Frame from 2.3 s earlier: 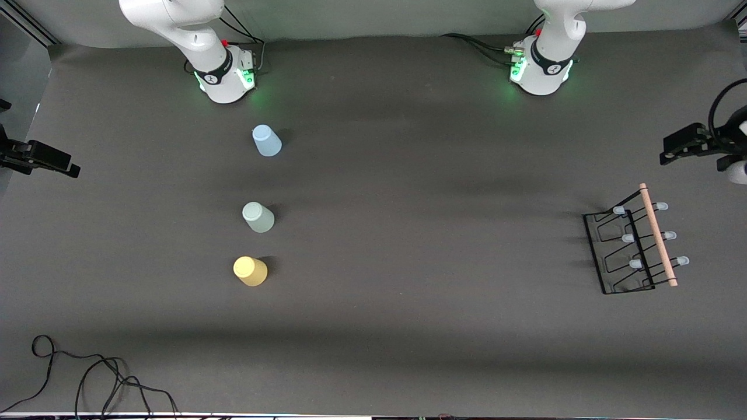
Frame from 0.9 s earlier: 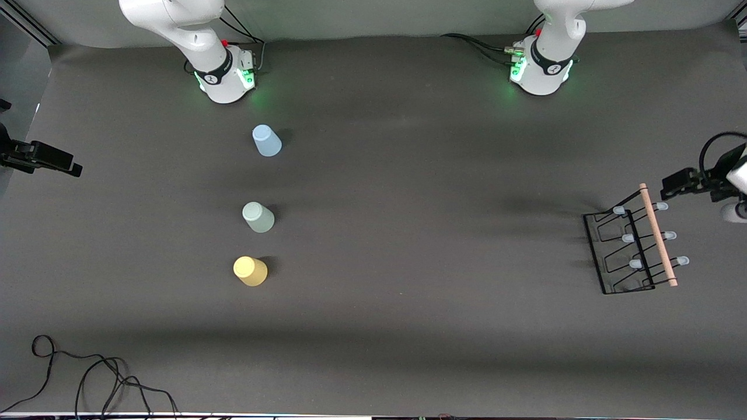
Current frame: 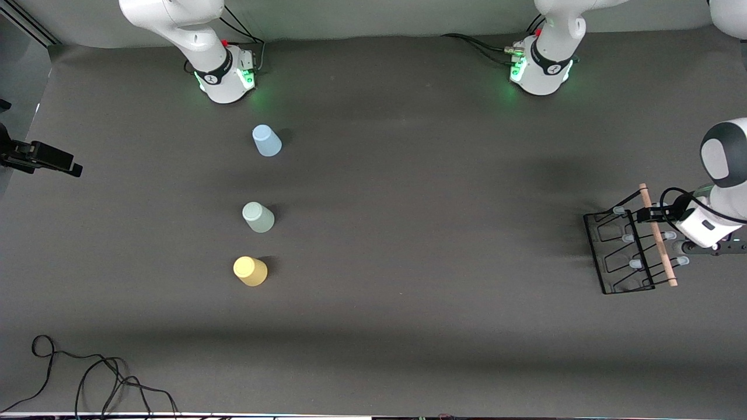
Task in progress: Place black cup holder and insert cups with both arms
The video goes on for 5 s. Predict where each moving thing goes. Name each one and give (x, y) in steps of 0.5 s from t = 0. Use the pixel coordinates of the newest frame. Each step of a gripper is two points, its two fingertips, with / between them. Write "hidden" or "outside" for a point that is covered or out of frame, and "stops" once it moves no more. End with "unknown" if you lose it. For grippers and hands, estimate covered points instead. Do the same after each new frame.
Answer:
black wire cup holder with wooden handle: (631, 243) (632, 243) (617, 243) (598, 243) (504, 235) (416, 220) (376, 207) (357, 198) (345, 191) stops
robot's left gripper: (640, 219)/(668, 218) (646, 219)/(653, 219) (647, 215)/(654, 215) (614, 211)/(621, 212) (502, 201)/(509, 202) (410, 178)/(416, 178) (360, 167)/(366, 167) (338, 161)/(343, 161) (333, 160)/(339, 159) (320, 163)/(344, 163) (374, 173)/(413, 167)
robot's right gripper: (37, 169)/(79, 172) (37, 169)/(79, 172) (37, 169)/(79, 172) (36, 169)/(79, 172) (35, 169)/(78, 172) (34, 168)/(77, 171) (32, 167)/(75, 170) (32, 167)/(75, 169) (35, 167)/(77, 170) (76, 174)/(118, 178) (161, 201)/(197, 206)

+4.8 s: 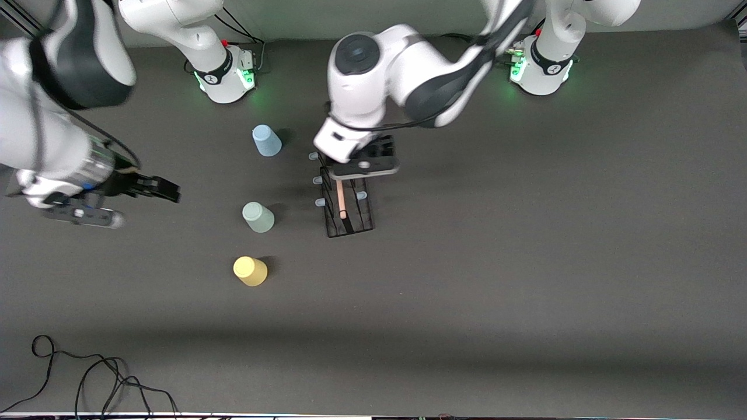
pale green cup: (258, 217) (258, 217) (258, 217) (258, 217) (260, 216) (258, 208) (278, 187) (298, 165) (312, 159) (317, 164) (317, 163)
robot's left gripper: (340, 170)/(376, 166) (460, 170)/(506, 166) (594, 167)/(645, 165) (656, 156)/(708, 154) (644, 157)/(695, 157) (639, 159)/(690, 160) (638, 159)/(689, 161) (637, 162)/(686, 164) stops
robot's right gripper: (139, 193)/(177, 198) (200, 212)/(231, 217) (228, 217)/(256, 221) (239, 213)/(267, 218) (246, 212)/(271, 216) (247, 205)/(267, 209) (273, 167)/(293, 173) (298, 148)/(319, 155) (297, 148)/(318, 155) (292, 147)/(320, 157) (238, 192)/(268, 201)

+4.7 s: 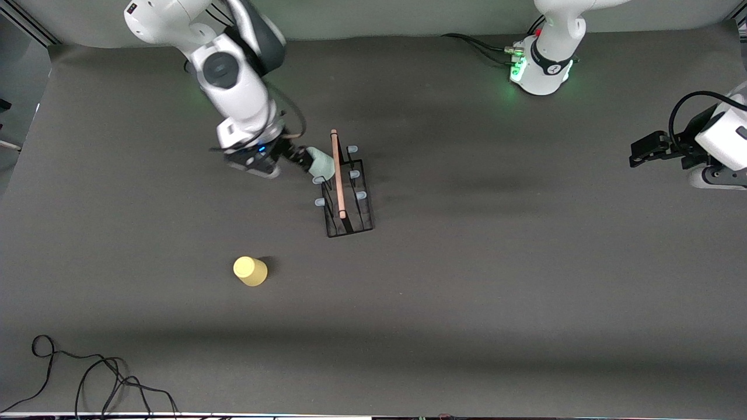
yellow cup: (250, 271) (250, 271) (250, 271) (250, 271) (254, 272) (274, 255) (298, 234) (308, 218) (312, 205) (316, 200) (321, 204)
robot's left gripper: (633, 163)/(682, 164) (634, 169)/(683, 171) (635, 175)/(685, 177) stops
robot's right gripper: (276, 161)/(305, 170) (227, 225)/(257, 235) (222, 264)/(251, 273) (229, 273)/(258, 281) (236, 273)/(262, 280) (241, 272)/(262, 276) (269, 245)/(290, 251) (297, 213)/(319, 219) (295, 202)/(317, 208) (300, 203)/(321, 209) (295, 202)/(325, 210)

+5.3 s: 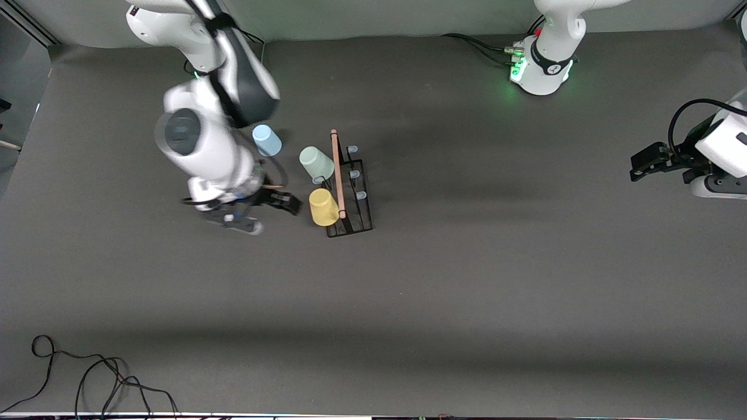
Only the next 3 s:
robot's right gripper: (264, 202)/(296, 211) (159, 176)/(196, 182) (101, 164)/(138, 170) (99, 165)/(136, 171) (90, 163)/(129, 169) (79, 165)/(120, 167) (79, 165)/(121, 167)

